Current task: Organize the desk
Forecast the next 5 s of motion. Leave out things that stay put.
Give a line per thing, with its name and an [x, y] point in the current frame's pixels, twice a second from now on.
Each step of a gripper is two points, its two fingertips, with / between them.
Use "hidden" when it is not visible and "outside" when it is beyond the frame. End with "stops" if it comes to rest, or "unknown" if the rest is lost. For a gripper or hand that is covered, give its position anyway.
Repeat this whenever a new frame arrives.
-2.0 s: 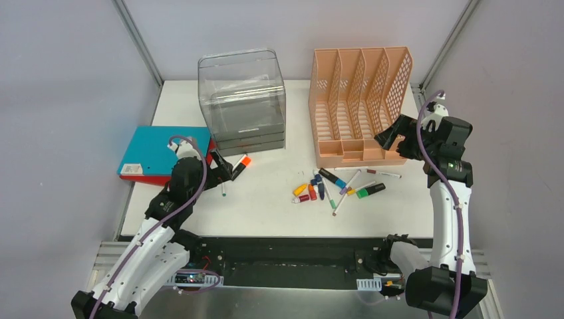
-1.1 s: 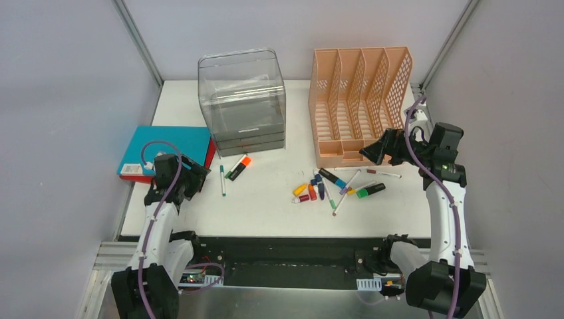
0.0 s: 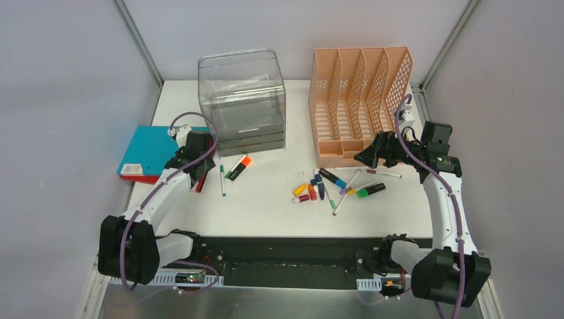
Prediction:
teal folder: [167, 151] [167, 151] [167, 151] [167, 151] [167, 151] [167, 151] [167, 151] [170, 151] [179, 152] [186, 153] [188, 154]
clear drawer organizer: [243, 102] [243, 102] [243, 102] [243, 102] [245, 102] [249, 99] [254, 97] [258, 95] [264, 95] stops
robot's left gripper: [197, 167]/[206, 162] [199, 160]/[207, 158] [197, 165]/[203, 164] [198, 164]/[203, 164] [197, 164]/[203, 164] [198, 163]/[205, 164] [198, 164]/[202, 165] [202, 163]/[203, 163] [216, 165]/[217, 165] [220, 167]/[220, 167] [223, 167]/[231, 170]

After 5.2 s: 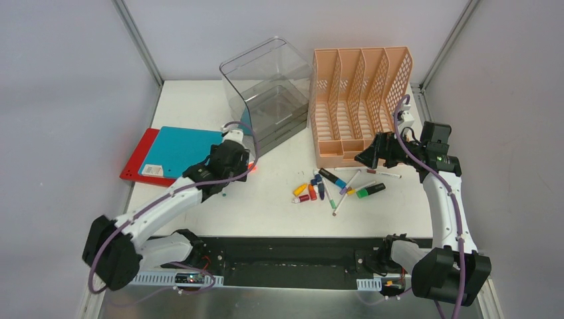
teal folder: [189, 154] [189, 154] [189, 154] [189, 154] [189, 154] [188, 152] [184, 148] [179, 139] [180, 127] [197, 142] [219, 165]
robot's left gripper: [224, 166]/[242, 169] [223, 192]/[236, 180] [217, 199]/[223, 182] [212, 189]/[215, 173] [213, 180]/[214, 167] [213, 176]/[213, 172] [206, 169]/[206, 166] [200, 166]/[202, 163] [191, 162]/[194, 159] [178, 171]/[182, 170] [181, 178]/[185, 177]
robot's right gripper: [355, 157]/[372, 153] [356, 157]/[373, 153] [356, 157]/[373, 152] [356, 157]/[373, 152] [356, 157]/[373, 152] [356, 157]/[373, 152] [356, 157]/[373, 152] [355, 157]/[372, 152] [354, 158]/[370, 152] [346, 167]/[357, 158] [335, 178]/[338, 166]

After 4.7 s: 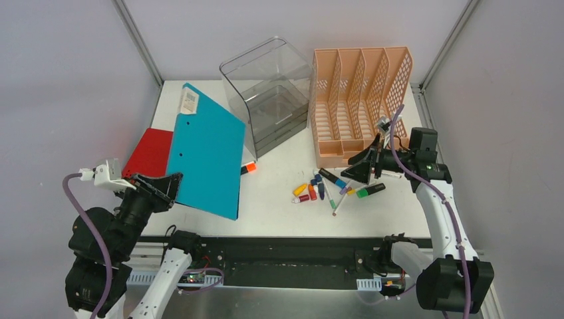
teal folder: [205, 154] [231, 175] [267, 182] [288, 172] [297, 166] [304, 163] [313, 165] [330, 155] [320, 164] [316, 166] [310, 162]
robot's left gripper: [176, 172]/[180, 171] [194, 184]/[198, 185] [234, 179]/[236, 180] [250, 161]/[252, 163] [259, 151]/[260, 152] [260, 150]/[261, 152] [252, 154]/[260, 166] [271, 151]/[277, 172] [289, 132]/[293, 163] [302, 145]/[301, 162] [302, 154]/[302, 159]
robot's right gripper: [341, 172]/[348, 161] [330, 182]/[331, 170] [329, 183]/[330, 170] [331, 163]/[338, 148] [338, 172]/[339, 160] [340, 168]/[340, 168] [349, 172]/[349, 172] [362, 160]/[362, 160] [351, 164]/[351, 164] [346, 164]/[346, 164] [346, 164]/[346, 163]

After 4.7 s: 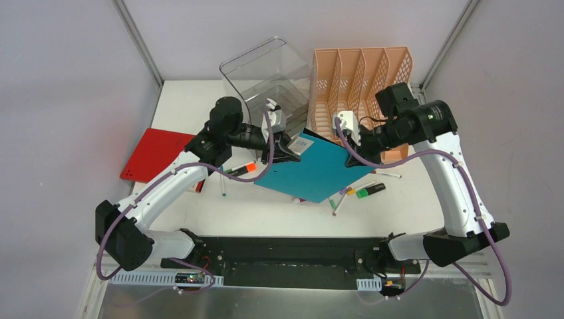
teal folder: [315, 167] [306, 158] [297, 150] [295, 139] [326, 111] [341, 98] [352, 90] [361, 84] [361, 86] stops
robot's left gripper: [303, 154]/[303, 158] [294, 156]/[295, 161] [272, 153]/[274, 158] [275, 130]/[278, 133] [315, 112]/[319, 115] [340, 88]/[346, 90] [352, 87]/[357, 89] [355, 81]/[361, 82] [354, 80]/[360, 81] [358, 87]/[364, 88] [347, 98]/[371, 106]
robot's right gripper: [346, 164]/[346, 164] [344, 177]/[347, 157] [363, 156]/[376, 137] [368, 160]/[382, 151] [369, 152]/[387, 145] [372, 149]/[392, 143] stops

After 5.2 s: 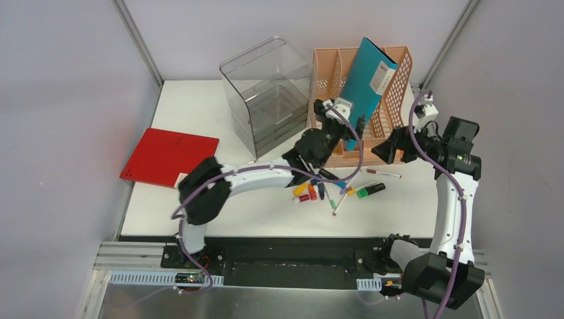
robot's left gripper: [338, 101]/[365, 113] [307, 129]/[326, 146] [281, 154]/[297, 172] [273, 161]/[290, 178] [271, 163]/[288, 180] [269, 165]/[287, 181] [271, 165]/[289, 181] [274, 163]/[292, 179] [276, 164]/[293, 179] stops
robot's right gripper: [373, 149]/[392, 143] [381, 102]/[399, 104] [372, 77]/[393, 81] [372, 78]/[379, 80] [374, 80]/[378, 81] [379, 73]/[383, 72] [375, 77]/[379, 77] [379, 77]/[384, 77] [374, 87]/[378, 87] [371, 99]/[376, 99] [370, 114]/[395, 107]

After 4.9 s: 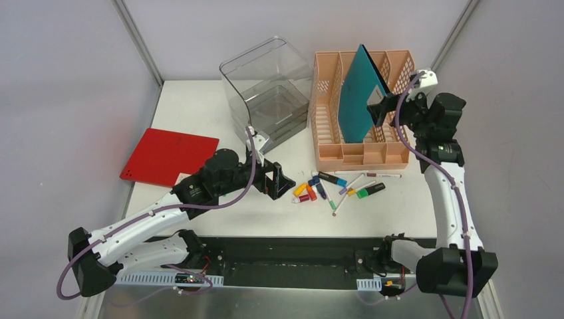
red folder: [169, 159] [169, 159] [169, 159] [169, 159] [169, 159] [169, 159] [169, 159] [169, 159] [170, 158] [177, 157] [182, 157]
robot's left gripper: [278, 166]/[296, 182] [266, 172]/[286, 185] [229, 169]/[250, 178] [209, 164]/[224, 174] [200, 161]/[208, 165] [202, 161]/[208, 166] [204, 162]/[206, 165] [204, 159]/[207, 162] [206, 157]/[206, 157] [207, 152]/[207, 152] [211, 158]/[211, 158]
robot's right gripper: [369, 106]/[393, 100] [359, 146]/[379, 136] [358, 156]/[377, 145] [358, 156]/[377, 144] [358, 157]/[377, 146] [357, 158]/[376, 146] [356, 158]/[375, 146] [356, 158]/[375, 146] [356, 159]/[375, 146] [351, 163]/[366, 149] [321, 176]/[326, 160]

